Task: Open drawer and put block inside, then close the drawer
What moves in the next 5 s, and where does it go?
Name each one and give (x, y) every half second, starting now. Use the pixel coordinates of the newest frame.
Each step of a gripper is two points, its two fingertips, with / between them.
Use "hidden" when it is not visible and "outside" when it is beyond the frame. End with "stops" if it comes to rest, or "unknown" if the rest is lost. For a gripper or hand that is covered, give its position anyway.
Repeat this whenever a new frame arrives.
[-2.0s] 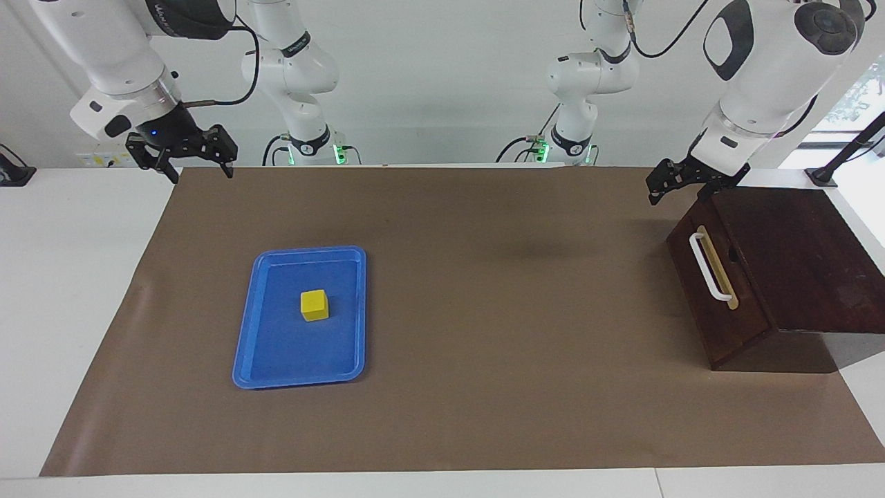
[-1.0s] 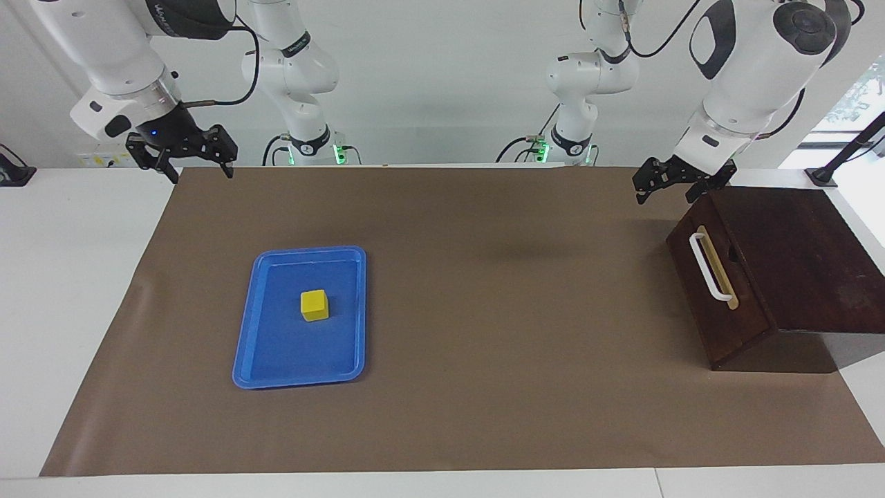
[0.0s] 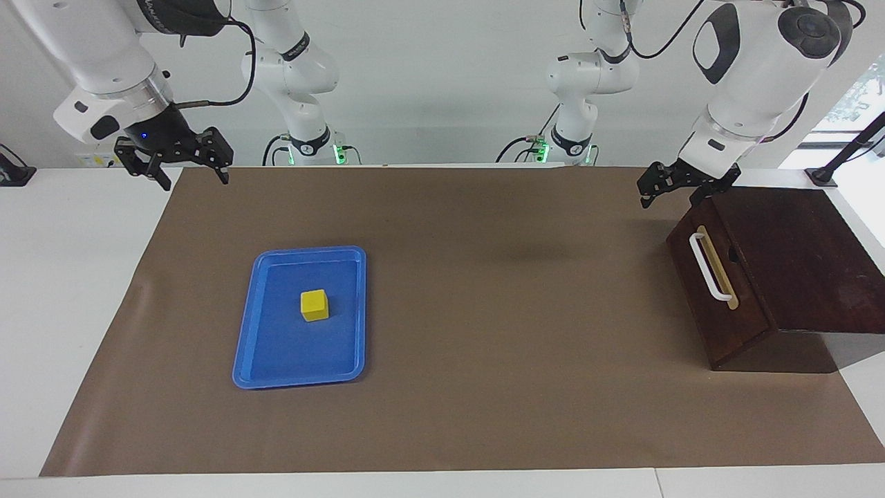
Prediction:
wooden drawer with white handle: (747, 273) (747, 273) (747, 273) (747, 273) (743, 272) (708, 271) (701, 270) stops
robot's left gripper: (647, 206)/(692, 204) (647, 227)/(692, 225) (655, 261)/(703, 259) (671, 277)/(719, 275) (662, 282)/(707, 280) (604, 288)/(647, 285) (604, 283)/(646, 278) (606, 251)/(651, 242) (542, 210)/(581, 195) (516, 220)/(545, 201) (515, 233)/(534, 206)
robot's right gripper: (170, 186)/(223, 180) (170, 190)/(224, 184) (155, 212)/(211, 198) (141, 216)/(198, 200) (142, 216)/(199, 201) (177, 224)/(225, 223) (231, 241)/(259, 260) (272, 255)/(279, 287) (290, 275)/(292, 310) (297, 286)/(298, 321) (306, 283)/(309, 316)

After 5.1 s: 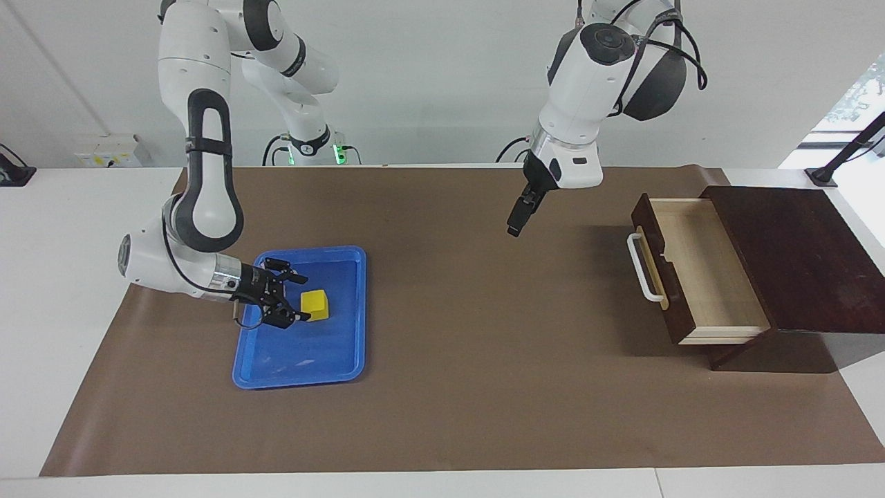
yellow block: (314, 304) (314, 304) (316, 303) (318, 301) (332, 297) (384, 286) (432, 276) (473, 267) (470, 268) (466, 271) (526, 260)
robot's left gripper: (515, 234)/(533, 206) (519, 248)/(523, 215) (523, 259)/(519, 223) (529, 267)/(521, 231) (532, 268)/(522, 232) (533, 269)/(522, 233) (513, 267)/(500, 232) (489, 288)/(474, 253) (483, 286)/(473, 264) (482, 286)/(473, 265) (519, 282)/(511, 260)
robot's right gripper: (306, 283)/(309, 316) (307, 283)/(311, 315) (309, 295)/(310, 314) (311, 296)/(313, 314) (312, 291)/(314, 311) (381, 279)/(386, 299) (439, 267)/(445, 287) (462, 258)/(467, 279) (460, 261)/(465, 282) (459, 262)/(464, 283) (455, 253)/(459, 291)

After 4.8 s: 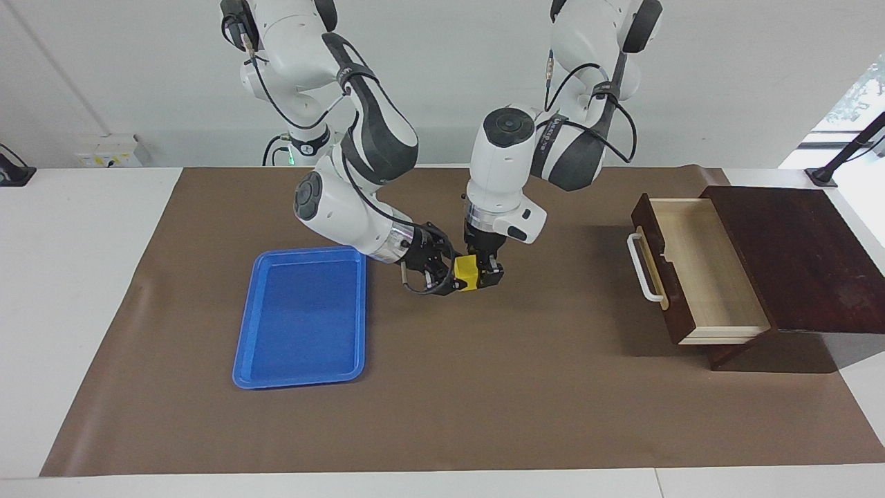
yellow block: (466, 271) (594, 248) (690, 234) (686, 241) (684, 248) (683, 251) (686, 250) (697, 249) hidden hidden hidden
wooden drawer with white handle: (700, 270) (700, 270) (700, 270) (700, 270) (700, 270) (700, 270) (702, 269) (716, 269) (735, 270) (742, 272) (747, 273)
robot's left gripper: (484, 288)/(475, 267) (607, 261)/(597, 238) (714, 252)/(705, 230) (707, 258)/(700, 237) (698, 260)/(691, 239) (706, 263)/(693, 227) (650, 279)/(643, 244) (698, 279)/(686, 244) (720, 275)/(710, 242) (721, 273)/(714, 240) (676, 229)/(695, 200)
robot's right gripper: (458, 257)/(462, 288) (448, 256)/(451, 295) (384, 259)/(380, 302) (316, 238)/(325, 275) (232, 218)/(268, 231) (173, 196)/(226, 193) stops

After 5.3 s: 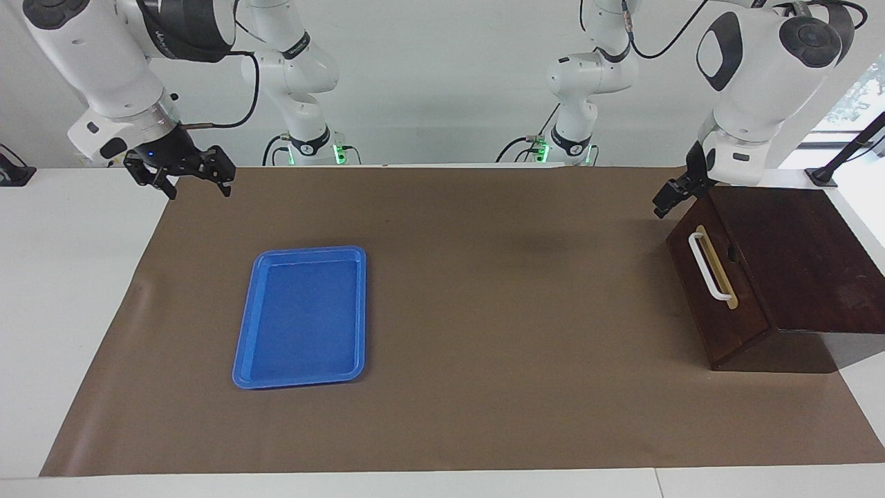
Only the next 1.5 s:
robot's left gripper: (661, 213)/(695, 195) (648, 203)/(691, 196) (644, 200)/(689, 195) (655, 196)/(700, 194)

